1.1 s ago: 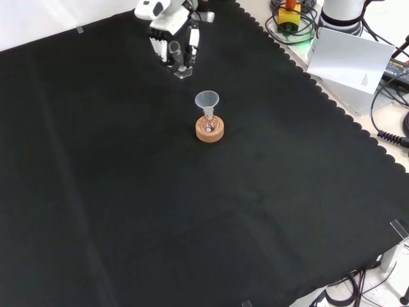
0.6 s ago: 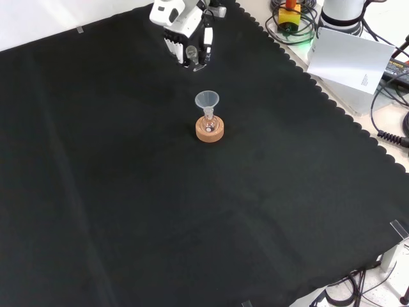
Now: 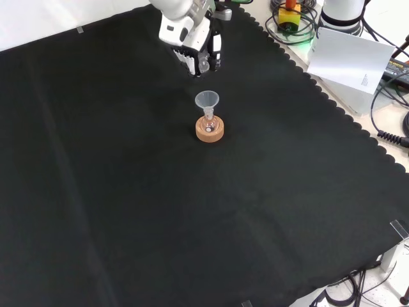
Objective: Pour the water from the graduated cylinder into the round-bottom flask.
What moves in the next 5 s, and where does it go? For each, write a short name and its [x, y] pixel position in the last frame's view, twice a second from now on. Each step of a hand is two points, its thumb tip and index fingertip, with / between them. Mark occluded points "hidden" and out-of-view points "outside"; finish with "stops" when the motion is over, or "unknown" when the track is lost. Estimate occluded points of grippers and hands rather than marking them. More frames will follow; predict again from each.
white and black robot hand: [197, 74]/[215, 65] [200, 78]/[217, 67] [200, 79]/[217, 67] [201, 81]/[218, 66] stops

